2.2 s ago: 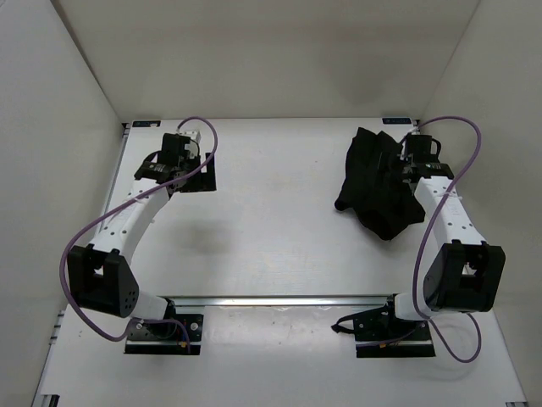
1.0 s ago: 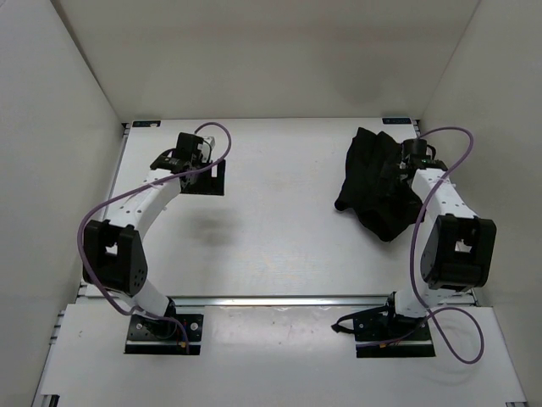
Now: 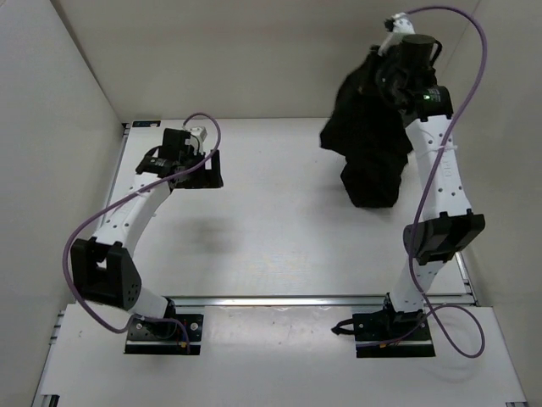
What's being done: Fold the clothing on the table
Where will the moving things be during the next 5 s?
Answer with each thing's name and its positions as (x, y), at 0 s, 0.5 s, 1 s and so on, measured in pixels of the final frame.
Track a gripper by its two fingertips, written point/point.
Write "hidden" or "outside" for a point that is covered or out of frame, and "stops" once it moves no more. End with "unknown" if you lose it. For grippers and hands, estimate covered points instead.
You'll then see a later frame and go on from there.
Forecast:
black pleated skirt: (371, 131) (286, 173) (284, 191) (284, 208) (281, 208) (277, 205) (271, 199) stops
robot's left gripper: (195, 183)/(221, 183) (189, 173)/(215, 171) (224, 213)/(248, 213) (241, 257)/(261, 252) (253, 255)/(268, 248) (259, 247)/(259, 247) (228, 226)/(228, 226) (227, 235)/(227, 235) (233, 236)/(233, 236) (230, 235)/(230, 235) (221, 245)/(233, 240)
robot's right gripper: (350, 78)/(352, 78) (330, 167)/(332, 167) (330, 193)/(355, 198) (339, 222)/(354, 225) (332, 228)/(337, 229) (312, 219)/(315, 219) (330, 211)/(336, 212) (313, 244)/(327, 246) (306, 248)/(316, 250) (320, 231)/(322, 231) (321, 233)/(333, 234)

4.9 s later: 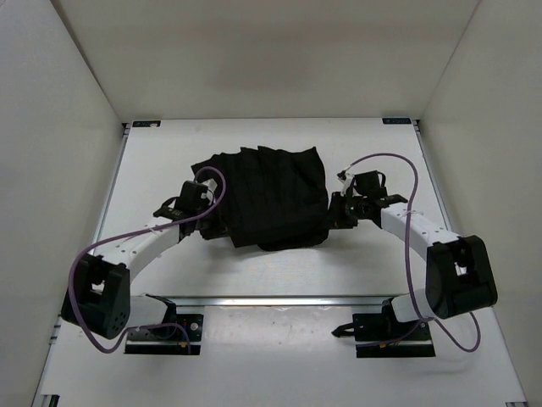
black pleated skirt: (268, 196) (268, 198) (268, 198) (268, 197) (267, 172) (269, 142) (273, 170) (273, 206) stops
robot's left gripper: (231, 233)/(231, 233) (213, 258)/(232, 247) (232, 251)/(241, 242) (237, 249)/(237, 249) (232, 229)/(233, 229) (224, 82)/(224, 82) (222, 237)/(226, 237) (211, 250)/(229, 242) (227, 265)/(240, 256) (234, 262)/(245, 253) (239, 262)/(248, 251)
robot's right gripper: (322, 226)/(326, 226) (328, 237)/(337, 238) (323, 236)/(336, 238) (316, 242)/(331, 245) (323, 223)/(324, 223) (344, 71)/(346, 71) (331, 232)/(333, 232) (331, 231)/(333, 231) (317, 241)/(318, 242) (320, 245)/(321, 245) (320, 247)/(322, 247)

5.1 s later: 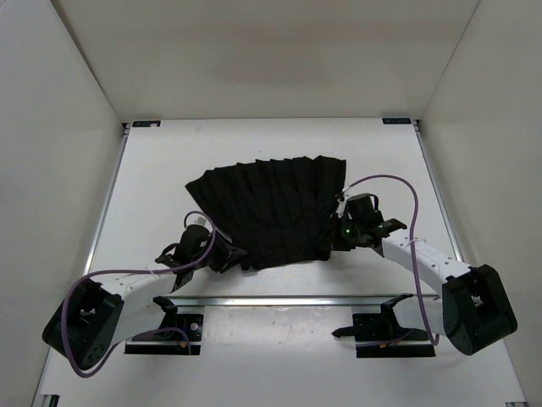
black pleated skirt: (272, 208) (270, 207) (260, 207) (259, 209) (258, 212) (261, 205) (269, 189) (280, 143) (288, 151) (284, 203) (279, 188)
robot's left gripper: (241, 259)/(246, 253) (231, 253)/(231, 253) (219, 256)/(219, 256) (217, 264)/(217, 264) (217, 265)/(217, 265) (212, 270)/(222, 262) (217, 267)/(217, 267) (228, 112)/(228, 112) (230, 203)/(230, 203) (218, 238)/(218, 238) (218, 216)/(218, 216)
robot's right gripper: (320, 247)/(322, 247) (325, 243)/(327, 243) (334, 236)/(335, 236) (322, 237)/(340, 240) (313, 243)/(324, 245) (315, 243)/(316, 244) (317, 240)/(318, 240) (341, 94)/(343, 94) (342, 211)/(344, 211) (336, 239)/(338, 239) (330, 209)/(331, 209)

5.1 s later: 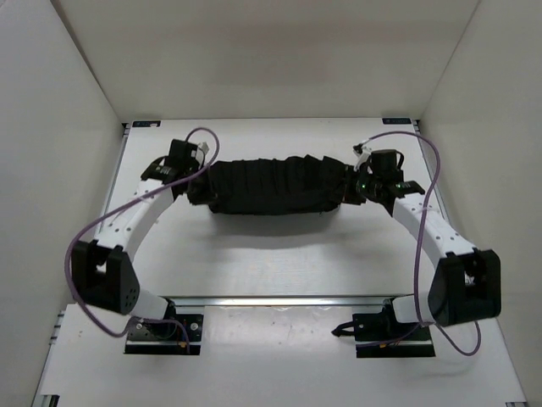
black pleated skirt: (278, 186) (292, 131) (282, 209) (271, 195) (266, 151) (274, 182) (273, 206) (268, 210) stops
robot's left gripper: (218, 201)/(218, 201) (226, 133)/(226, 133) (219, 232)/(219, 232) (219, 215)/(219, 215) (220, 142)/(220, 142) (217, 179)/(217, 179) (215, 197)/(215, 197) (211, 194)/(218, 192) (197, 199)/(221, 194) (203, 229)/(216, 225) (204, 225)/(204, 225)
robot's right gripper: (329, 197)/(331, 197) (343, 116)/(345, 116) (335, 236)/(337, 236) (329, 207)/(331, 207) (325, 134)/(327, 134) (330, 177)/(332, 177) (330, 198)/(332, 198) (320, 186)/(327, 188) (318, 197)/(336, 200) (316, 214)/(329, 215) (326, 219)/(330, 220)

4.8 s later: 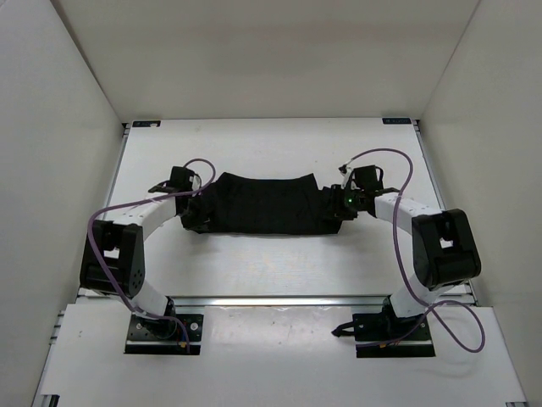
black pleated skirt: (267, 206) (267, 206) (267, 206) (275, 204) (283, 201) (289, 200) (288, 203) stops
robot's left gripper: (207, 228)/(207, 228) (206, 209)/(206, 209) (220, 209)/(220, 209) (219, 216)/(219, 216) (238, 213)/(238, 213) (286, 220)/(286, 220) (258, 201)/(258, 201) (248, 231)/(248, 231) (240, 225)/(240, 225) (269, 192)/(269, 192) (286, 216)/(286, 216)
robot's right gripper: (322, 217)/(329, 217) (330, 208)/(350, 212) (325, 218)/(345, 223) (324, 212)/(330, 214) (331, 198)/(332, 199) (296, 189)/(298, 188) (297, 201)/(298, 201) (285, 211)/(286, 210) (278, 213)/(291, 211) (308, 191)/(309, 191) (293, 200)/(294, 200)

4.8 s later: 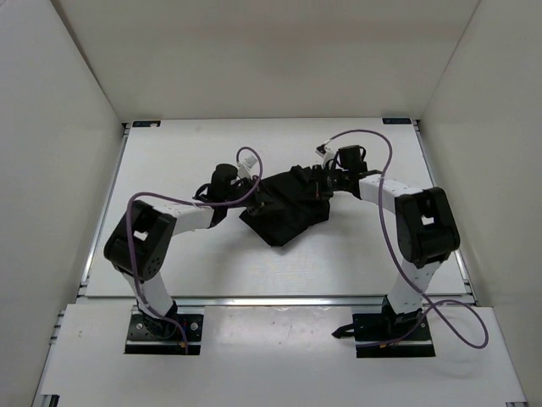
robot's left gripper: (284, 207)/(284, 207) (277, 224)/(277, 224) (270, 217)/(270, 217) (294, 208)/(294, 208) (290, 229)/(290, 229) (279, 228)/(279, 228) (272, 197)/(272, 197) (265, 201)/(265, 201) (251, 202)/(257, 201) (218, 202)/(243, 199) (209, 218)/(234, 215)
robot's right gripper: (297, 198)/(298, 198) (293, 203)/(294, 203) (298, 194)/(299, 195) (303, 204)/(304, 205) (301, 218)/(302, 218) (302, 206)/(303, 206) (303, 179)/(304, 180) (290, 184)/(291, 184) (295, 173)/(305, 174) (311, 216)/(332, 216) (309, 216)/(329, 216)

